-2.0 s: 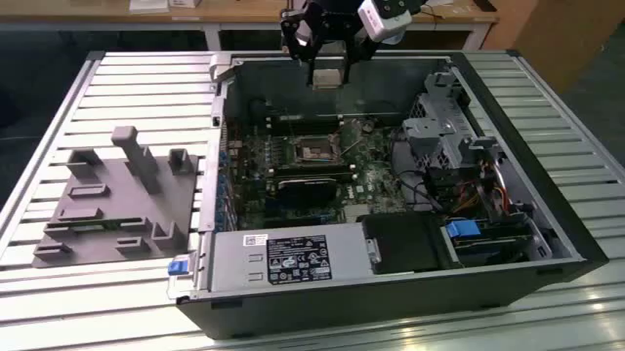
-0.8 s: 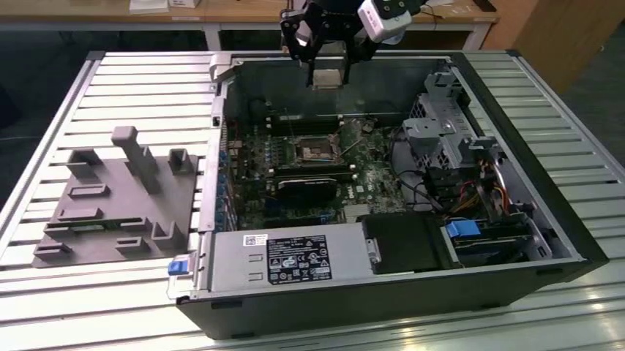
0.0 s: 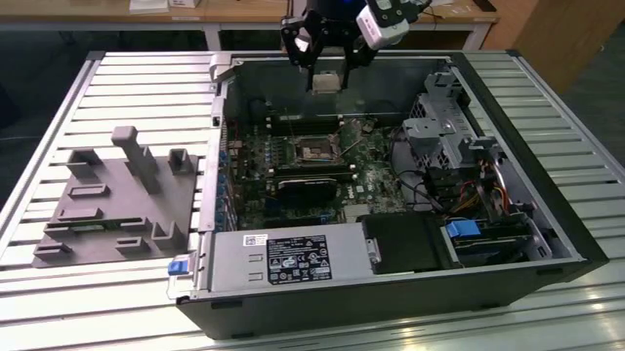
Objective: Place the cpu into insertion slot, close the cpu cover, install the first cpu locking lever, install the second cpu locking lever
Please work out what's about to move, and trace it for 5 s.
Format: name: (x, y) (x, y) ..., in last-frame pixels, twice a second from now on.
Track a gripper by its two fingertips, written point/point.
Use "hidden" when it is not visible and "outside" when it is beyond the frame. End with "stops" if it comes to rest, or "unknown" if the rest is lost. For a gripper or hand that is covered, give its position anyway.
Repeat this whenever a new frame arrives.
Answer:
square silver CPU: (326, 84) (325, 89) (325, 94) (325, 98) (325, 99) (325, 101) (325, 102) stops
gripper: (340, 94)/(312, 94) (339, 98)/(312, 98) (338, 102)/(312, 102) (338, 106)/(311, 106) (339, 108)/(312, 106) (339, 110)/(313, 107) (340, 112)/(314, 108) (340, 114)/(315, 108) stops

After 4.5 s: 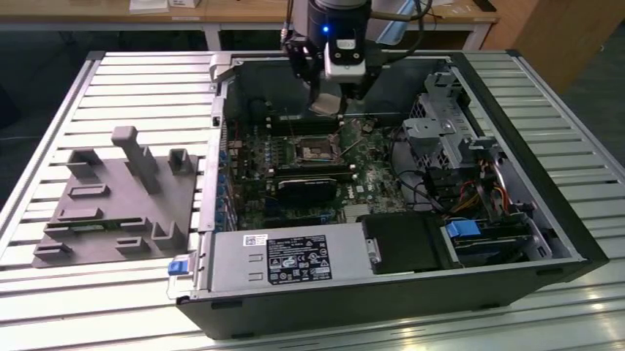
square silver CPU: (326, 105) (326, 107) (327, 108) (327, 109) (327, 111) (328, 112) (328, 113) stops
gripper: (341, 117)/(317, 108) (341, 118)/(319, 108) (341, 120)/(320, 108) (341, 122)/(321, 109) (341, 124)/(323, 110) (341, 126)/(324, 111) (340, 129)/(326, 113) (340, 131)/(327, 114) (339, 132)/(328, 115) stops

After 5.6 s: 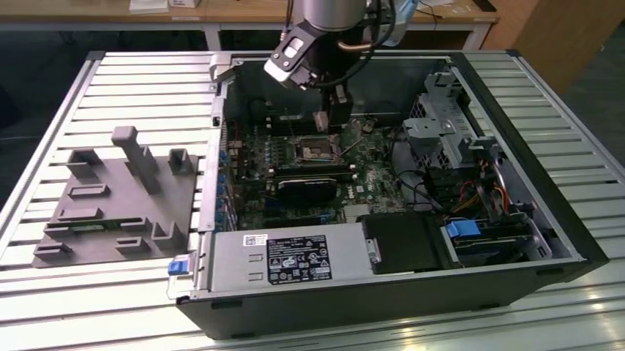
square silver CPU: (327, 119) (323, 120) (321, 123) (321, 126) (321, 128) (320, 131) (321, 132) (321, 134) stops
gripper: (334, 137)/(329, 119) (329, 138)/(324, 119) (328, 140)/(323, 122) (327, 143)/(322, 125) (326, 146)/(322, 128) (326, 148)/(322, 129) (327, 148)/(322, 129) (329, 149)/(325, 131) (329, 152)/(325, 134) stops

